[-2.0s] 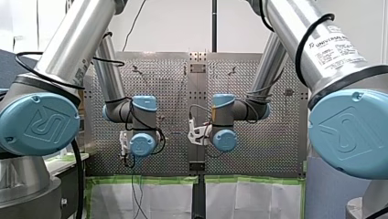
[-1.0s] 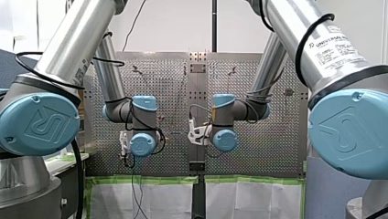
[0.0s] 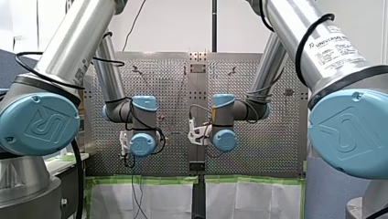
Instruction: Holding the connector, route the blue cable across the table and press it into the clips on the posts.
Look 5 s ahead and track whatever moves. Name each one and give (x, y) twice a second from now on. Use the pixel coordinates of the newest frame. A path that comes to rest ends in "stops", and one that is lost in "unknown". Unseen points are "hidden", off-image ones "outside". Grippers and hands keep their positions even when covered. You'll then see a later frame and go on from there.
blue cable with connector: (143, 162) (143, 162) (143, 162) (143, 162) (143, 162) (142, 162) (140, 163) (139, 164) (139, 162) (137, 157) (135, 152)
robot's left gripper: (158, 132) (158, 132) (158, 132) (158, 132) (158, 132) (158, 133) (152, 136) (150, 137) (150, 133) (143, 118) (137, 104)
robot's right gripper: (207, 130) (207, 130) (207, 130) (207, 130) (207, 130) (207, 130) (207, 134) (213, 142) (210, 137) (202, 112) (190, 92)

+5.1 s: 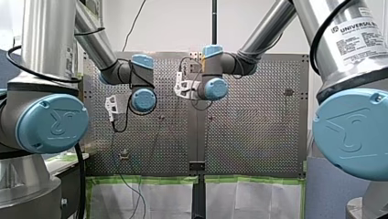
blue cable with connector: (135, 151) (133, 146) (130, 142) (129, 139) (129, 138) (128, 136) (127, 134) (128, 134) (127, 136) stops
robot's left gripper: (137, 101) (134, 86) (128, 80) (127, 73) (126, 70) (125, 66) (122, 65) (123, 70) stops
robot's right gripper: (188, 94) (179, 89) (176, 80) (172, 76) (169, 72) (164, 64) (160, 61) (158, 57) (158, 68) (158, 69) (160, 66)

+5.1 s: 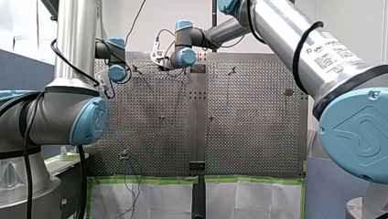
robot's left gripper: (123, 70) (122, 76) (121, 81) (123, 79) (123, 79) (134, 63) (143, 66) (143, 65) (146, 68) (146, 69) (143, 71)
robot's right gripper: (160, 66) (163, 67) (164, 68) (165, 68) (165, 68) (167, 67) stops

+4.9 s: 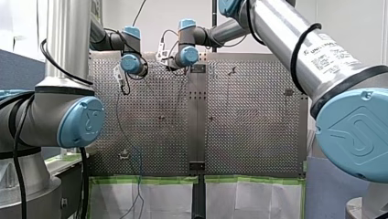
blue cable with connector: (131, 140) (131, 143) (130, 149) (129, 154) (132, 159) (129, 160) (129, 154) (129, 149) (129, 146) stops
robot's left gripper: (144, 70) (142, 79) (142, 89) (142, 105) (143, 109) (145, 118) (146, 119) (148, 121) (147, 121) (149, 112) (148, 115)
robot's right gripper: (168, 66) (167, 74) (169, 89) (170, 100) (173, 111) (178, 118) (182, 119) (186, 119) (188, 117) (192, 114) (193, 113)

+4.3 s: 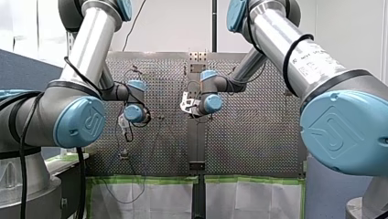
robot's left gripper: (148, 117) (149, 113) (147, 119) (149, 115) (151, 113) (163, 113) (172, 113) (177, 110) (175, 117) (175, 125) (175, 123)

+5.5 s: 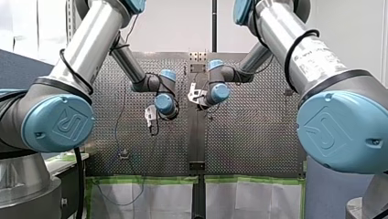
blue cable with connector: (131, 139) (130, 134) (130, 129) (130, 124) (131, 124) (132, 124) (133, 122) stops
robot's left gripper: (174, 113) (175, 100) (176, 88) (172, 71) (172, 76) (172, 73) (173, 71) (175, 79) (175, 82) (175, 85) (177, 82)
robot's right gripper: (199, 107) (201, 99) (201, 83) (202, 63) (202, 68) (203, 66) (208, 68) (213, 69) (213, 69) (214, 70) (217, 70)

